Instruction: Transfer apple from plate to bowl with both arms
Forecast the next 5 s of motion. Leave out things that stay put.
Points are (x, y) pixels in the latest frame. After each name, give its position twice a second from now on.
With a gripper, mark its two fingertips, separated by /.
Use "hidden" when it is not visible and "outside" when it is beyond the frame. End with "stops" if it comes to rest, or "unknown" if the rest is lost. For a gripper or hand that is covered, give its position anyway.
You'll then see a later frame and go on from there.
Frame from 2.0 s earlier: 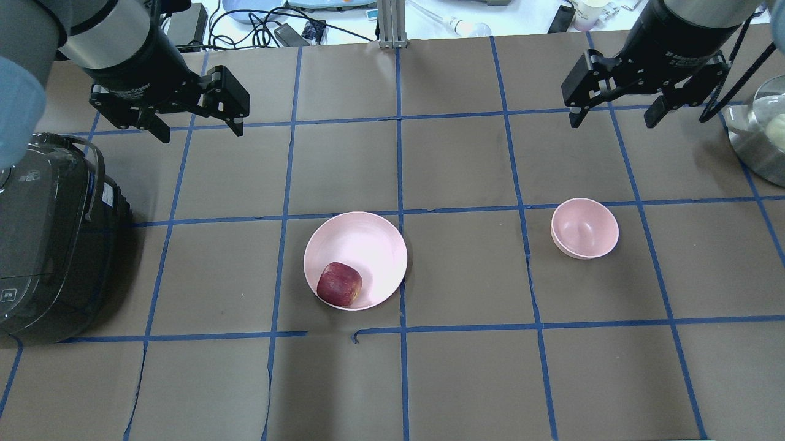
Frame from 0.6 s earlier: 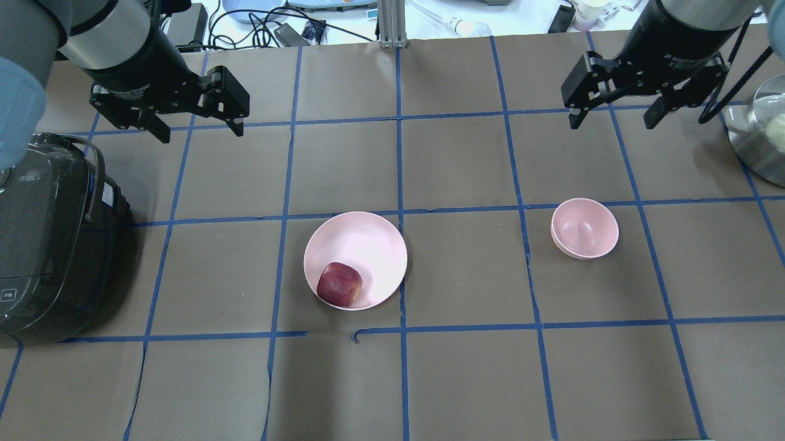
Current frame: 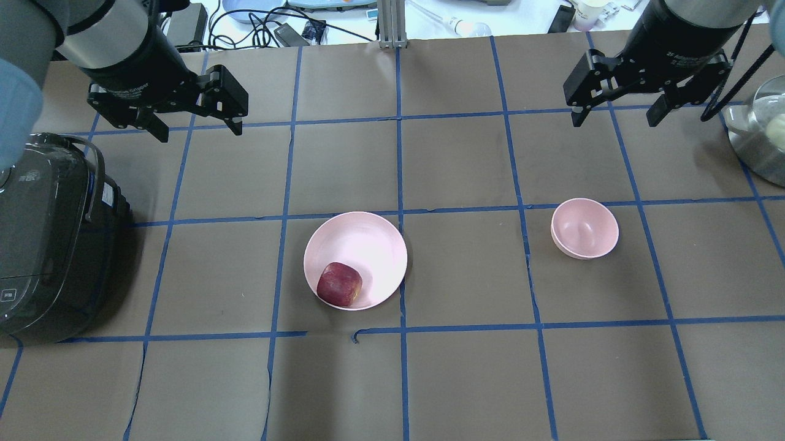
red apple: (340, 284) (340, 284) (340, 284) (340, 284) (340, 284) (340, 284) (340, 284) (340, 280) (343, 250) (345, 216) (348, 212)
small pink bowl: (584, 228) (584, 228) (584, 228) (584, 228) (584, 228) (584, 228) (584, 228) (584, 228) (581, 228) (572, 206) (517, 209)
robot's left gripper: (170, 136)/(237, 129) (167, 135)/(234, 128) (173, 145)/(240, 138) (231, 180)/(295, 182) (298, 251)/(354, 264) (314, 282)/(360, 300) (319, 277)/(362, 294) (327, 273)/(362, 288) (330, 239)/(363, 250) (328, 206)/(365, 208) (328, 208)/(367, 204)
robot's right gripper: (577, 120)/(646, 120) (576, 120)/(645, 121) (575, 119)/(643, 119) (579, 121)/(647, 122) (607, 136)/(668, 138) (615, 173)/(665, 175) (597, 205)/(643, 208) (587, 229)/(628, 232) (603, 235)/(610, 235) (599, 212)/(601, 212) (539, 217)/(541, 218)

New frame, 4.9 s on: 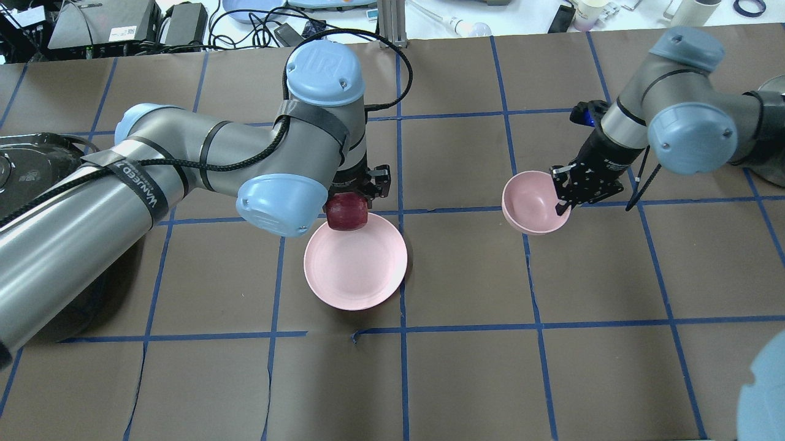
red apple: (347, 211) (351, 214) (361, 217) (410, 227) (459, 237) (474, 245) stops
small pink bowl: (536, 202) (478, 226) (470, 244) stops
robot's left gripper: (328, 207)/(366, 204) (331, 211)/(370, 206) (344, 217)/(383, 210) (382, 229)/(419, 219) (437, 237)/(473, 226) (457, 247)/(491, 236) (454, 252)/(488, 242) (445, 235)/(491, 223) (417, 203)/(471, 195) (331, 170)/(397, 167) (210, 135)/(275, 132)
robot's right gripper: (559, 211)/(561, 211) (502, 236)/(504, 237) (492, 251)/(501, 253) (515, 203)/(560, 210) (591, 154)/(644, 162) (606, 143)/(662, 152) (609, 142)/(666, 151) (612, 129)/(670, 138) (601, 120)/(662, 130) (555, 133)/(620, 139) (549, 135)/(615, 141)

